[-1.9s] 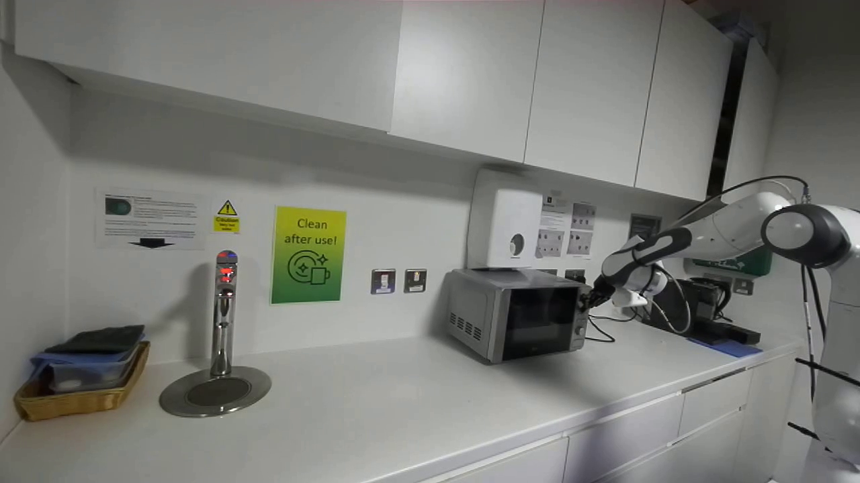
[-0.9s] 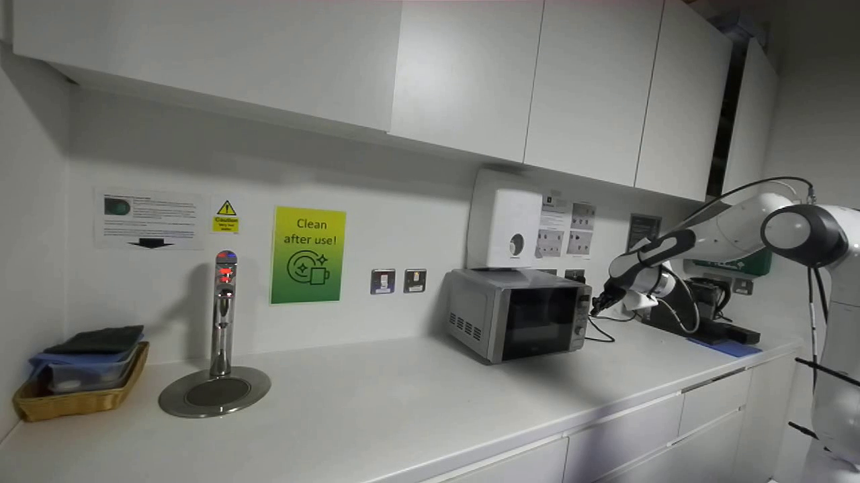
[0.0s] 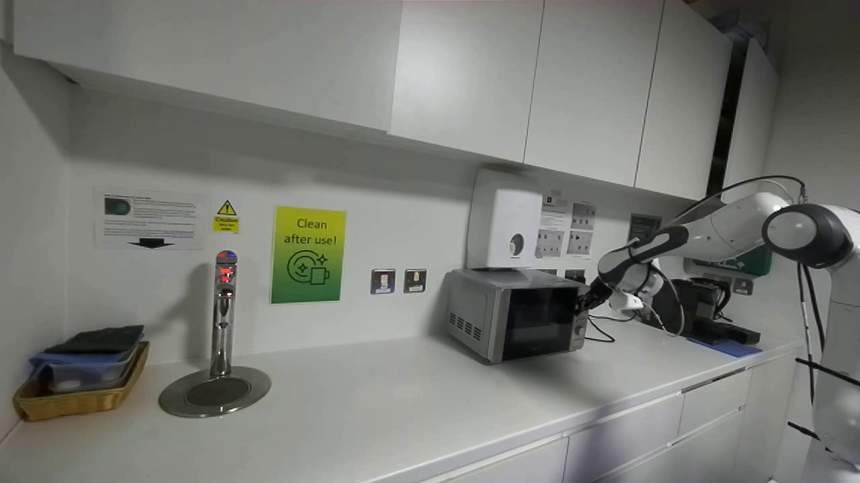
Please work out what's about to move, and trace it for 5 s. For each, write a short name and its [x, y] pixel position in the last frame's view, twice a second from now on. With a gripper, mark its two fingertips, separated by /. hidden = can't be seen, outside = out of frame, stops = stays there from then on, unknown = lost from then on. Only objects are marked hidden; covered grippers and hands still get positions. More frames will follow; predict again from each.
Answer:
gripper: [577, 315]/[576, 315] [577, 314]/[577, 314] [579, 312]/[579, 312] [582, 312]/[581, 312] [582, 312]/[581, 312] [581, 312]/[581, 312] [581, 313]/[581, 313] [582, 314]/[582, 314] [596, 318]/[596, 318] [602, 312]/[602, 312] [606, 302]/[606, 302]

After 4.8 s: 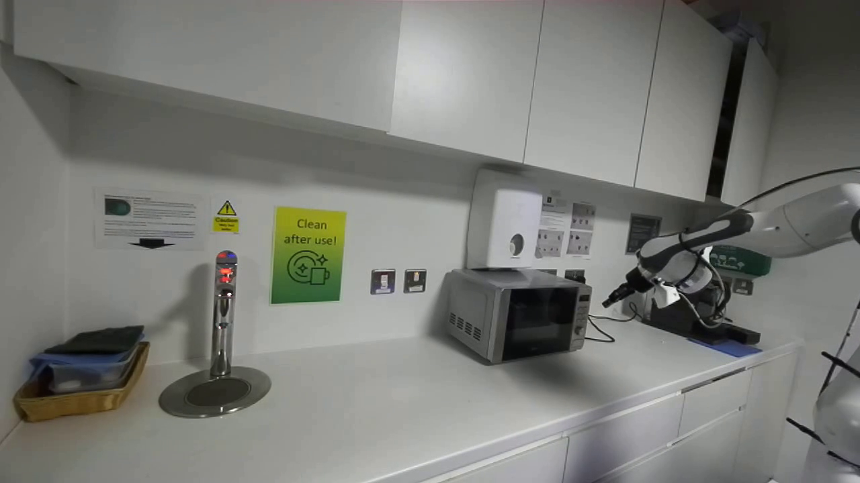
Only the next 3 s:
gripper: [604, 306]/[604, 306] [609, 299]/[609, 299] [617, 301]/[617, 301] [622, 302]/[622, 302] [623, 303]/[620, 303] [630, 305]/[616, 306] [633, 303]/[616, 305]

